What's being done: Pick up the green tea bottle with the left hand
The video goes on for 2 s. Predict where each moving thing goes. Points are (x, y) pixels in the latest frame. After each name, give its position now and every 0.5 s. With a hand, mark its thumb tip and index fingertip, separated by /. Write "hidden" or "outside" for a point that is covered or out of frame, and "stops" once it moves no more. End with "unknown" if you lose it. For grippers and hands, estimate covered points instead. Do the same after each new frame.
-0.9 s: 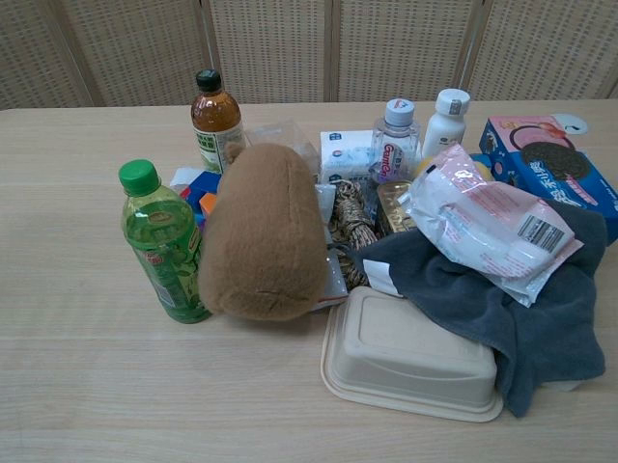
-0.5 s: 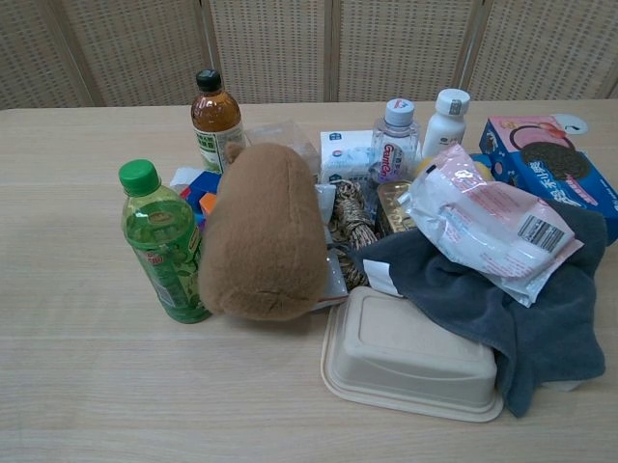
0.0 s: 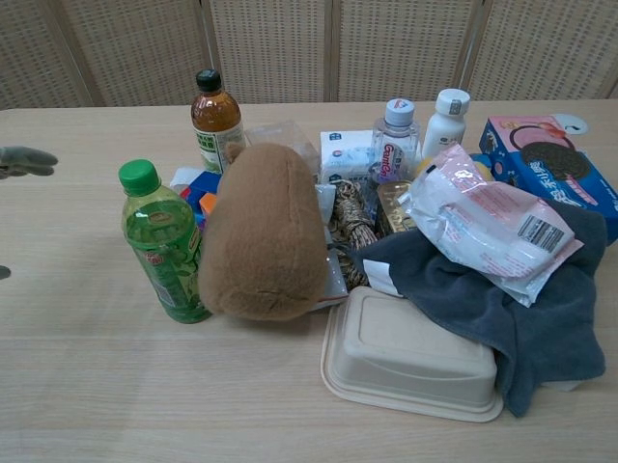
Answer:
green tea bottle: (167, 246) (167, 246) (167, 246) (157, 224) (93, 89)
five-fingered robot hand: (10, 273)/(57, 160) (83, 288)/(113, 179) (156, 280)/(170, 183) (170, 241)/(171, 182) (106, 101)/(85, 32)

